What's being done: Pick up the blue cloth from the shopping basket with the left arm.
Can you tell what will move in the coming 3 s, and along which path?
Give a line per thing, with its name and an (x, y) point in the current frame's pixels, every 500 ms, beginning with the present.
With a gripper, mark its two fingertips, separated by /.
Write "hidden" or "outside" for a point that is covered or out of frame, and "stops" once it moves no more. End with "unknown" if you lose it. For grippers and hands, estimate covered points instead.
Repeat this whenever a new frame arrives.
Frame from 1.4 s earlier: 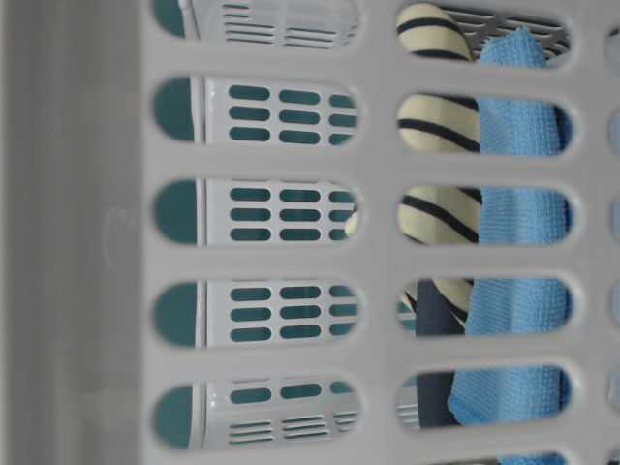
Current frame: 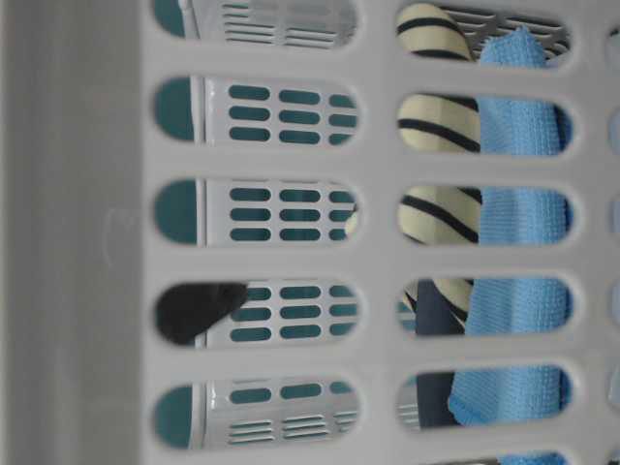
black robot gripper: (248, 289)/(242, 167) (460, 272)/(454, 213) (581, 258)/(577, 240) outside outside outside outside

